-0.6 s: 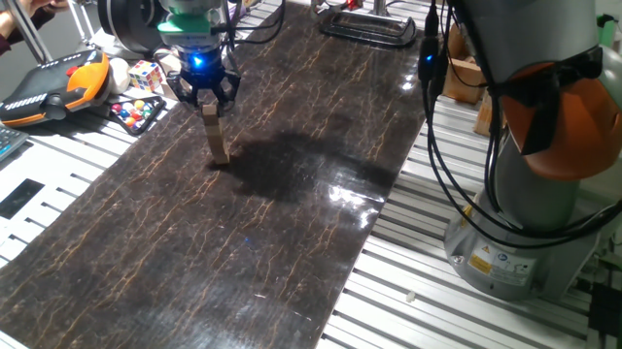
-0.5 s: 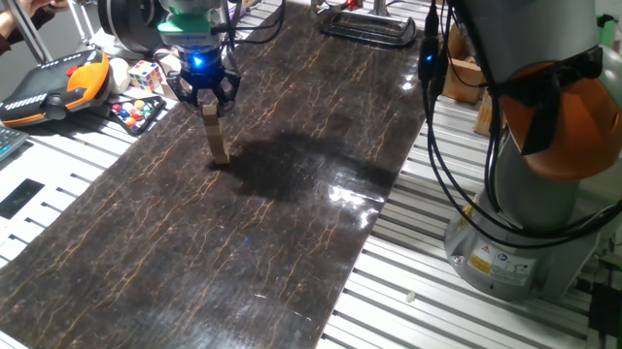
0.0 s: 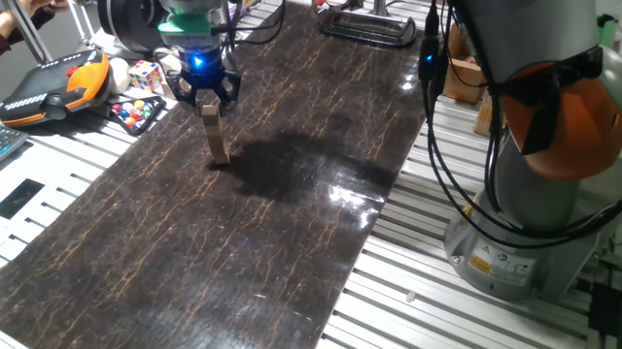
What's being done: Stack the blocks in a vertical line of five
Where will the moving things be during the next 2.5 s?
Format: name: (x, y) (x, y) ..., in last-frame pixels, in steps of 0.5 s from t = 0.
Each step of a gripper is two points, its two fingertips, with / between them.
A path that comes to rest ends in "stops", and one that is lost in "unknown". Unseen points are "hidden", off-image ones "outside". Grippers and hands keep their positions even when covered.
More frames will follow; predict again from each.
gripper: (200, 112)/(221, 112) (195, 106)/(223, 106) (197, 92)/(216, 91) (205, 84)/(206, 84) (206, 79)/(206, 79) (207, 79)/(207, 79)

